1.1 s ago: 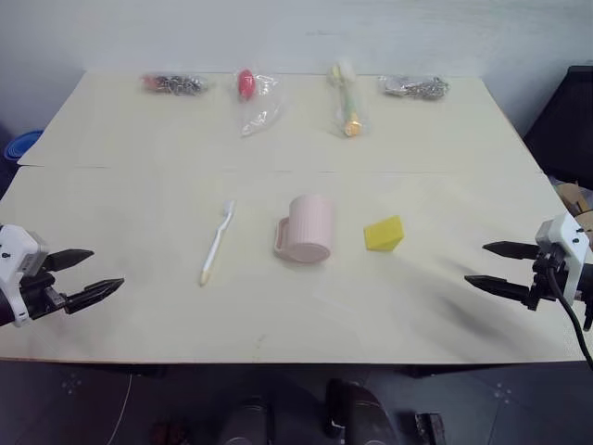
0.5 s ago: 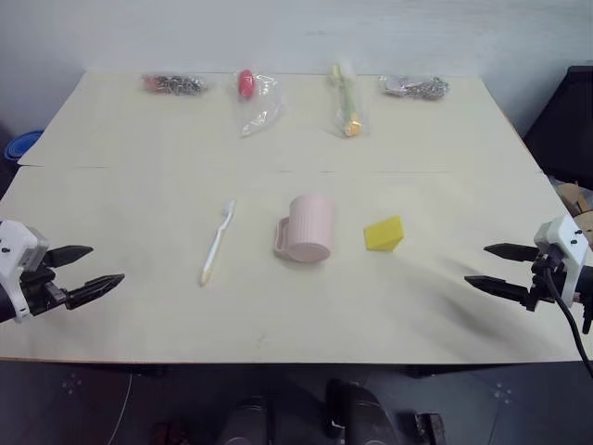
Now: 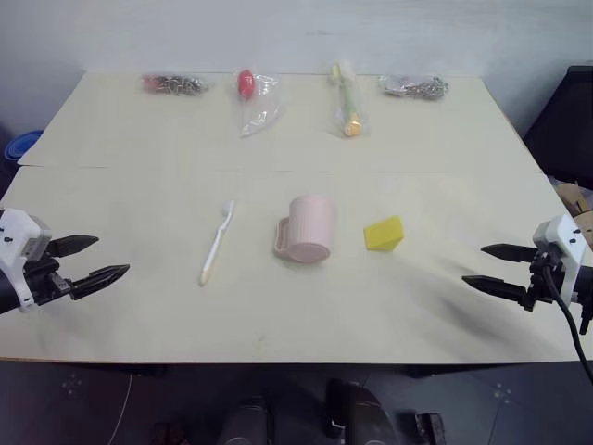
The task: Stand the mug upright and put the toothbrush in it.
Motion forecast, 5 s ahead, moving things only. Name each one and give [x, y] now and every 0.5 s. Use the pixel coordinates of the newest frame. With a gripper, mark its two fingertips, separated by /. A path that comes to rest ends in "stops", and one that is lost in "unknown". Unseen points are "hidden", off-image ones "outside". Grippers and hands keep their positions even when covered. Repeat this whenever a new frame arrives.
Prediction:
pink ribbed mug: [307, 229] [307, 229] [307, 229] [307, 229] [307, 229] [310, 229] [316, 228] [321, 230] [325, 232] [319, 228] [305, 223]
white toothbrush: [217, 243] [217, 243] [217, 243] [217, 243] [217, 243] [220, 242] [224, 240] [226, 239] stops
yellow sponge wedge: [384, 234] [384, 234] [379, 233] [398, 222] [506, 247] [533, 258] [538, 263] [538, 264] [539, 266] hidden hidden
left gripper: [99, 238]/[130, 266] [216, 206]/[227, 249] [265, 203]/[273, 252] [278, 197]/[286, 246] [323, 187]/[329, 239] [288, 188]/[304, 223] [238, 198]/[265, 208] [268, 214]/[285, 223] [298, 230]/[305, 239] [294, 230]/[299, 234] [276, 226]/[281, 223]
right gripper: [480, 248]/[461, 277] [412, 213]/[396, 239] [394, 223]/[371, 230] [417, 217]/[406, 219] [507, 239]/[500, 242] [471, 224]/[461, 246] [405, 203]/[388, 250] [403, 202]/[386, 250] [402, 200]/[384, 251] [399, 201]/[381, 248] [396, 198]/[379, 244]

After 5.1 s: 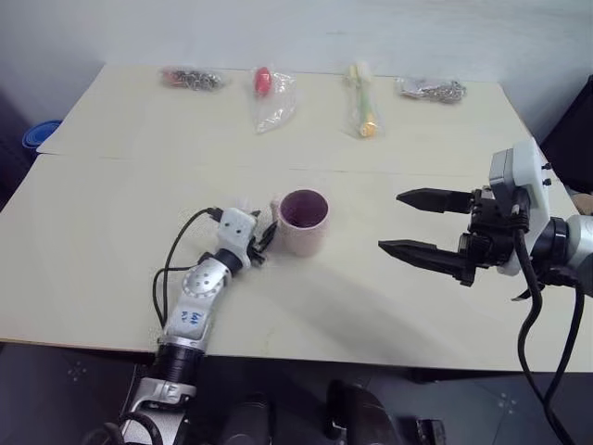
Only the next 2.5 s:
white toothbrush: [229, 237] [229, 237] [231, 236] [249, 172] [294, 123] [325, 199]
left gripper: [272, 225]/[278, 221] [222, 221]/[242, 224] [226, 233]/[239, 226] [252, 200]/[258, 168] [294, 137]/[305, 105] [317, 135]/[343, 146]
right gripper: [396, 197]/[378, 243] [383, 209]/[370, 257] [379, 214]/[368, 264] [382, 215]/[370, 266] [387, 213]/[373, 262] [387, 210]/[372, 257]

